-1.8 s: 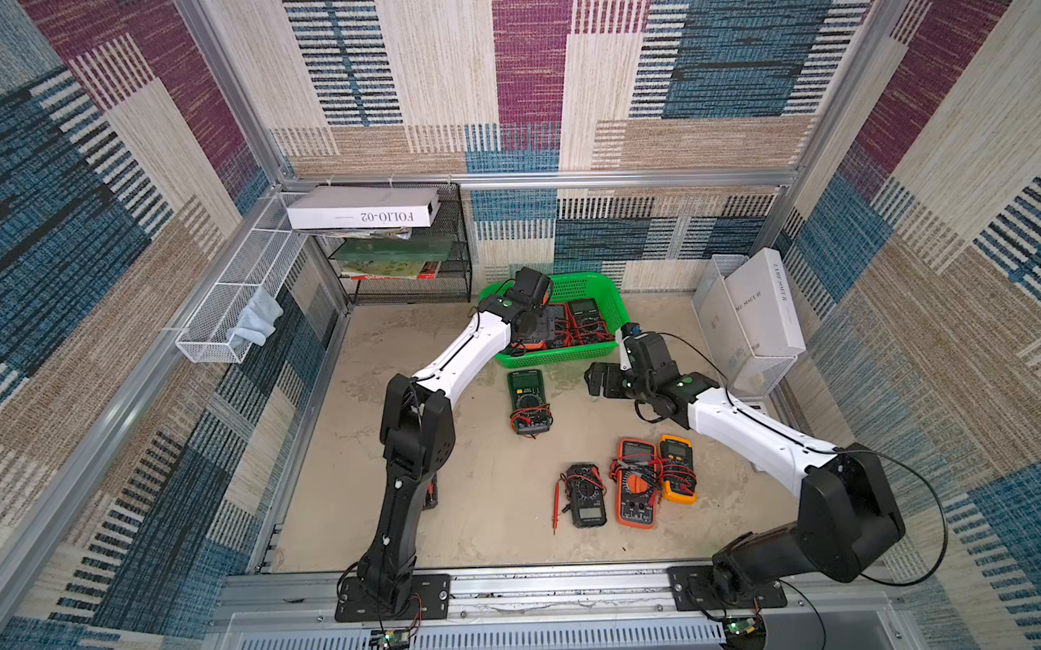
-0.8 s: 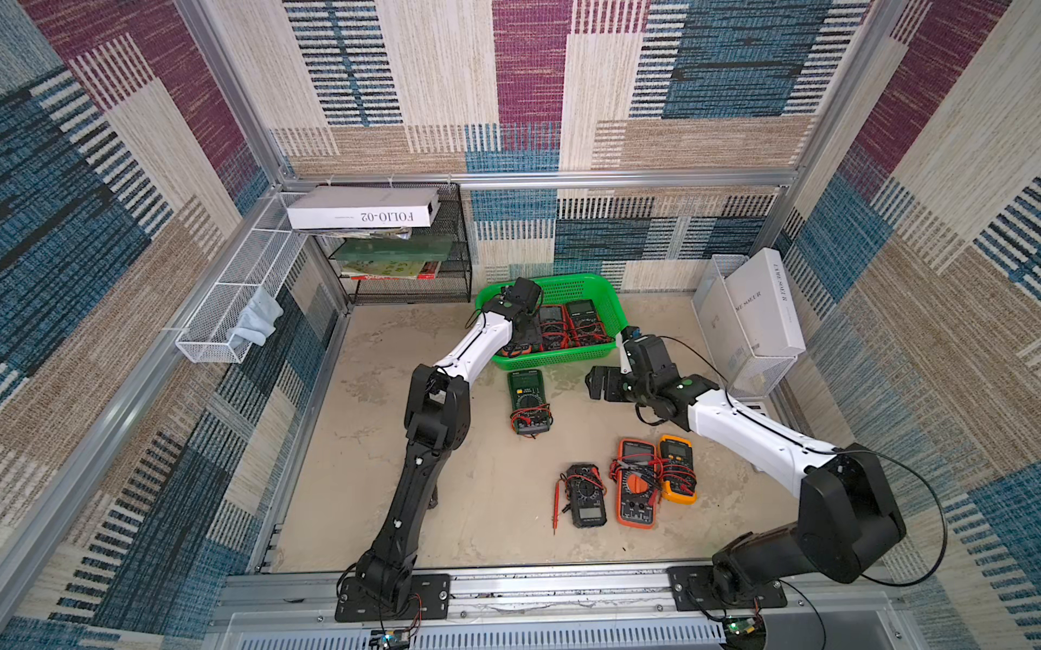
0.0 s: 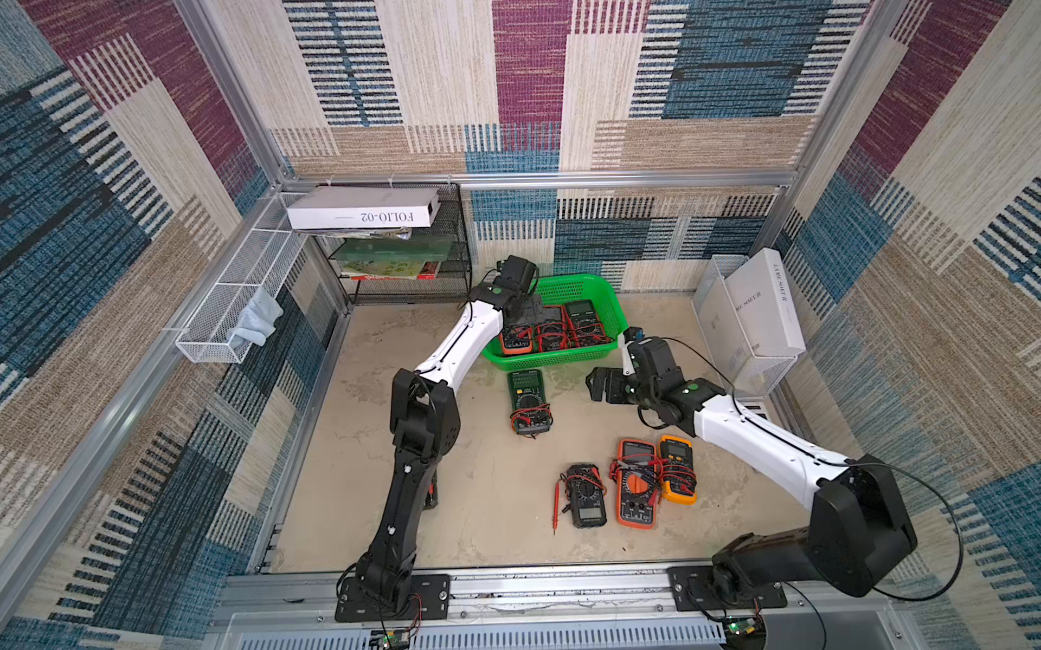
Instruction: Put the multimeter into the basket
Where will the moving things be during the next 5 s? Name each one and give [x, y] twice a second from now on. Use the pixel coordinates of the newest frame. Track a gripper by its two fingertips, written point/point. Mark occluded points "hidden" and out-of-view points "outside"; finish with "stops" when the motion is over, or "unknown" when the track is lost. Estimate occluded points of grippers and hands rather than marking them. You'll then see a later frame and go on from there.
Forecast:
dark green multimeter: [529, 401] [529, 401] [529, 401] [529, 401] [529, 401] [529, 401] [531, 402] [530, 407] [525, 418] [519, 426] [523, 400]
robot's left gripper: [498, 318]/[535, 312] [499, 325]/[540, 320] [496, 370]/[537, 364] [508, 406]/[549, 403] [515, 409]/[555, 406] [512, 412]/[552, 409] [512, 415]/[551, 413] [516, 415]/[549, 414] [508, 427]/[543, 426] [502, 432]/[538, 433] [501, 410]/[539, 411]
robot's right gripper: [587, 380]/[625, 382] [584, 385]/[622, 387] [583, 402]/[622, 402] [588, 413]/[627, 413] [587, 413]/[626, 414] [586, 411]/[625, 411] [586, 409]/[624, 409] [587, 404]/[626, 405] [588, 401]/[627, 403] stops

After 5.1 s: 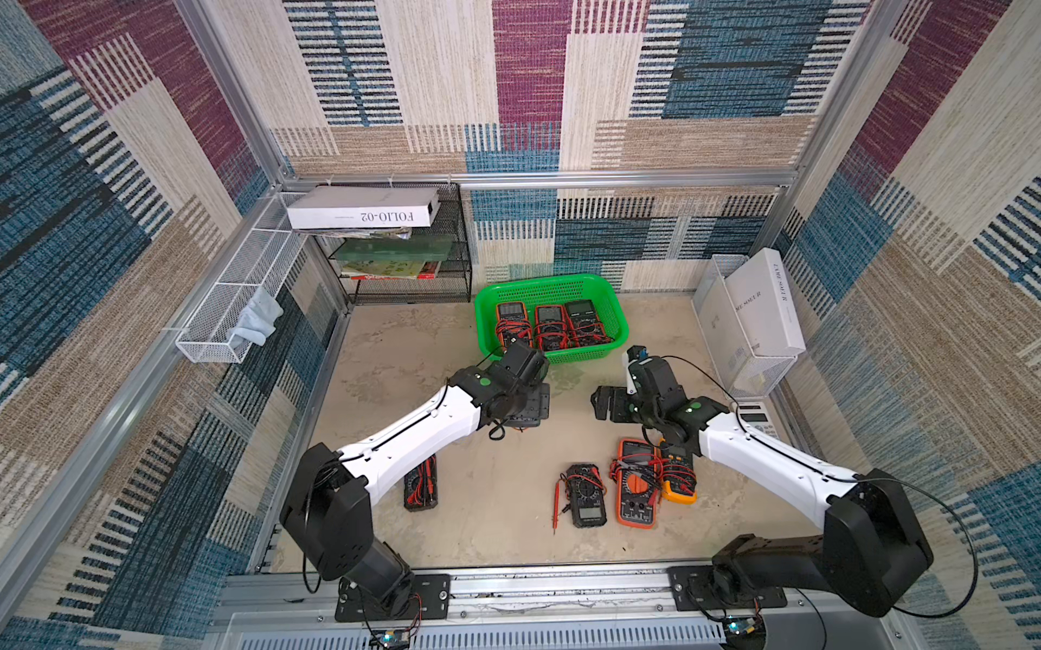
dark green multimeter: [524, 395] [545, 346] [560, 320] [561, 318] [558, 321] [551, 325] [545, 331] stops
robot's left gripper: [505, 399]/[543, 401] [525, 350]/[562, 354] [537, 320]/[573, 322] [539, 315]/[573, 315] [535, 327]/[568, 325] [530, 337]/[562, 333] [523, 347]/[555, 342] [525, 347]/[559, 342] [524, 343]/[562, 340] [524, 346]/[565, 344] [510, 412]/[553, 410]
robot's right gripper: [592, 398]/[631, 400] [594, 399]/[632, 402] [598, 398]/[637, 402] [600, 399]/[639, 403] [604, 399]/[644, 402] [605, 399]/[645, 403] [605, 400]/[644, 405] [604, 400]/[644, 405] [606, 398]/[646, 402] [609, 417]/[650, 421] [614, 460]/[657, 465]

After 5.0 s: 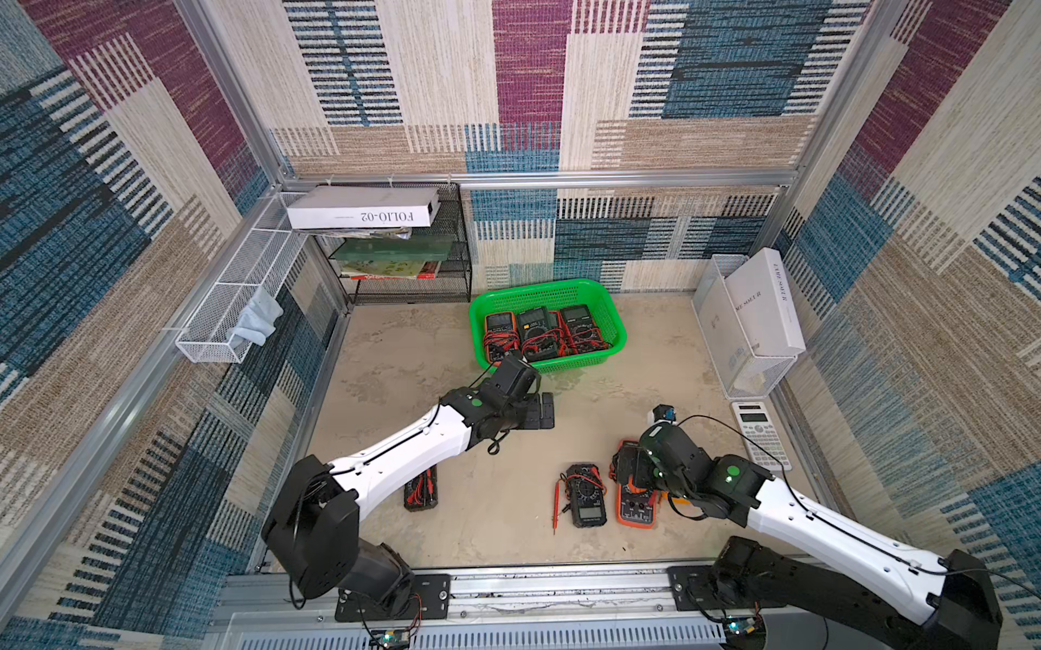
large orange multimeter: [636, 483] [636, 483] [636, 483] [635, 483] [635, 483] [634, 481] [633, 467] [633, 425] [620, 364] [603, 325] [584, 314]
robot's left gripper: [510, 412]/[553, 410] [501, 442]/[542, 440] [501, 447]/[543, 445] [503, 447]/[545, 445] [504, 447]/[546, 445] [507, 440]/[548, 438] [498, 425]/[541, 422] [484, 408]/[526, 401] [471, 398]/[512, 390] [474, 407]/[515, 399] [472, 407]/[513, 399]
robot's right gripper: [614, 460]/[657, 465] [620, 498]/[665, 505] [623, 505]/[667, 514] [621, 491]/[665, 504] [613, 495]/[657, 503] [616, 497]/[650, 501] [612, 485]/[649, 489] [617, 436]/[654, 442] [603, 377]/[639, 380] [587, 332]/[620, 333] [569, 322]/[600, 320]

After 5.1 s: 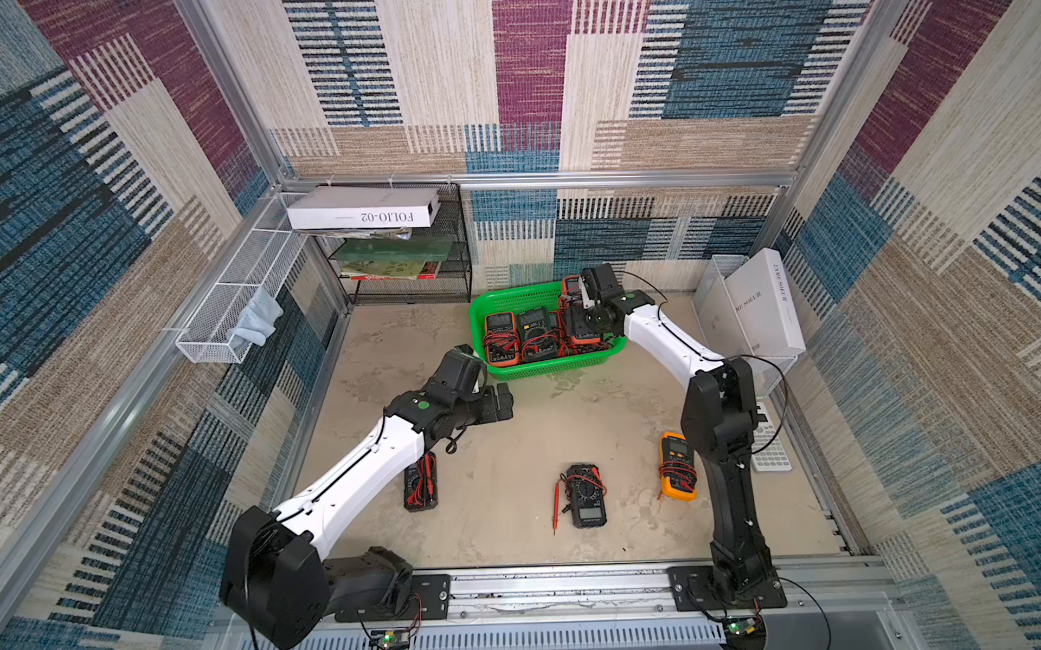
robot's left gripper: [471, 408]/[512, 400] [465, 414]/[507, 404] [465, 415]/[507, 405] [467, 429]/[508, 420] [485, 447]/[526, 440] [488, 448]/[528, 439] [488, 448]/[528, 439] [488, 447]/[528, 438] [487, 443]/[527, 435] [489, 437]/[529, 429] [485, 422]/[527, 415]
robot's right gripper: [567, 323]/[597, 320] [565, 337]/[594, 333] [565, 328]/[601, 324] [575, 343]/[613, 340] [580, 403]/[620, 398] [579, 464]/[620, 456] [573, 503]/[615, 495] [570, 509]/[613, 501] [569, 510]/[603, 503] [570, 508]/[600, 502] [576, 488]/[607, 484]

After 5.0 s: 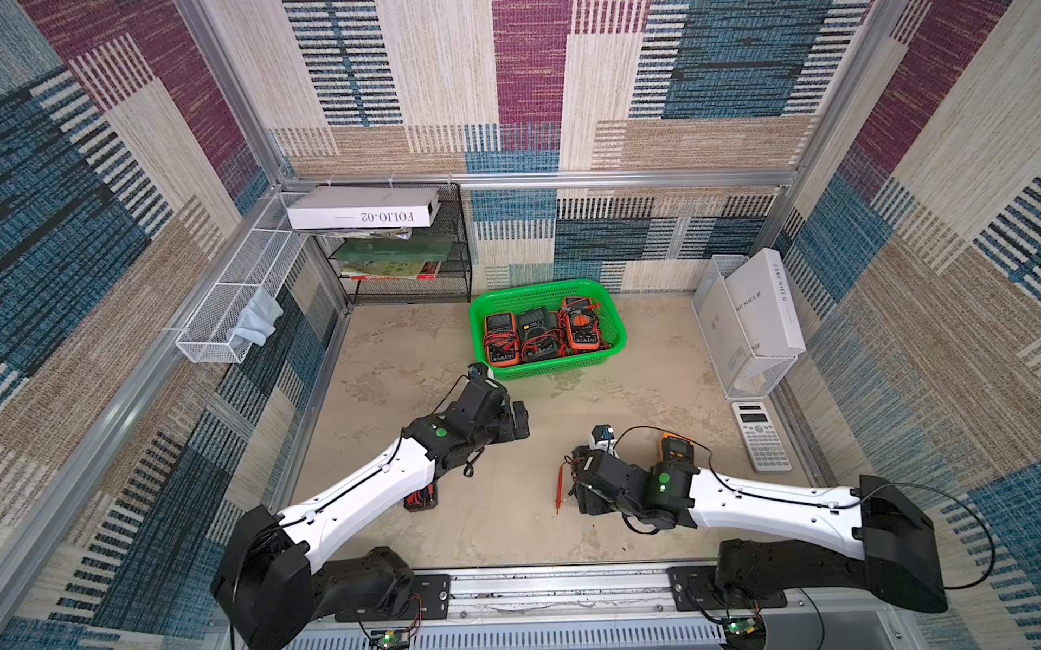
small black multimeter: [590, 479] [609, 441] [625, 399] [620, 359] [612, 332] [601, 321] [595, 321] [590, 323] stops
robot's left gripper: [485, 422]/[527, 415] [480, 409]/[523, 403] [482, 399]/[526, 393] [489, 386]/[530, 379] [493, 379]/[532, 370] stops
robot's right gripper: [576, 488]/[607, 484] [596, 444]/[627, 444] [611, 403]/[642, 404] [602, 365]/[633, 365] [595, 337]/[624, 337] [583, 326]/[611, 326] [579, 326]/[605, 326] [575, 328]/[601, 328] [572, 332]/[597, 331] [568, 332]/[603, 332] [573, 322]/[610, 322]

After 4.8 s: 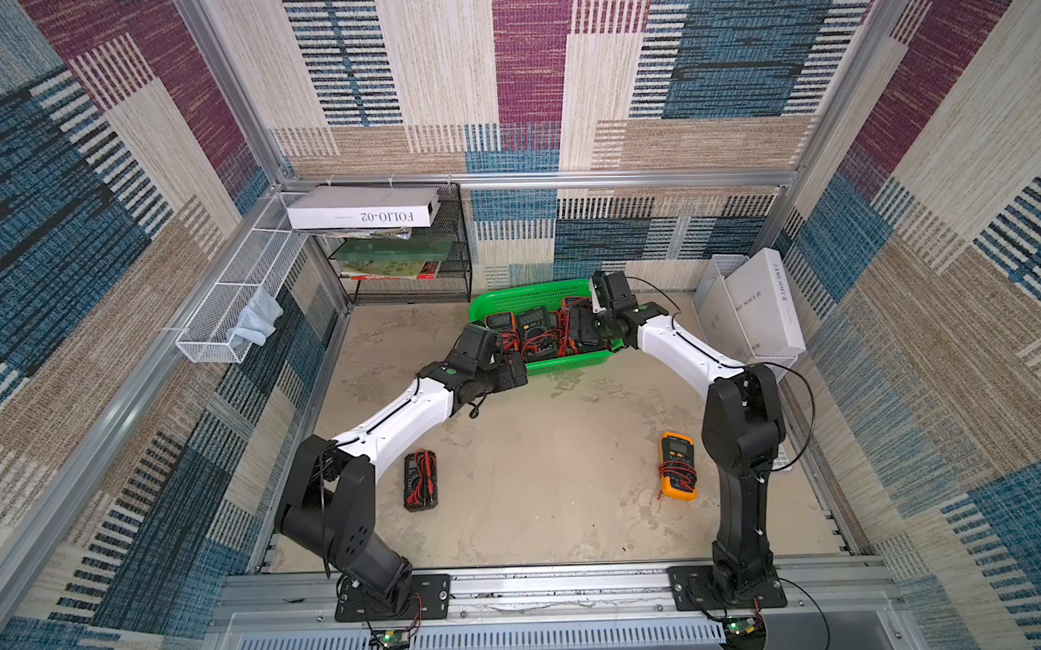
yellow multimeter: [677, 466] [677, 466] [677, 466] [677, 466] [677, 466] [677, 466] [677, 469] [678, 472] [673, 471] [664, 468] [656, 453]
robot's left gripper: [488, 381]/[525, 369] [485, 379]/[523, 368] [484, 395]/[524, 385] [495, 407]/[535, 398] [510, 418]/[551, 411] [522, 417]/[563, 413] [523, 419]/[564, 414] [526, 418]/[566, 414] [526, 419]/[567, 415] [525, 420]/[565, 416] [514, 420]/[555, 416]
robot's right gripper: [569, 325]/[606, 324] [579, 327]/[617, 328] [592, 349]/[632, 351] [609, 378]/[649, 381] [639, 407]/[680, 415] [651, 431]/[693, 444] [654, 444]/[696, 459] [656, 444]/[698, 460] [650, 455]/[689, 470] [649, 455]/[675, 464] [640, 440]/[668, 448]

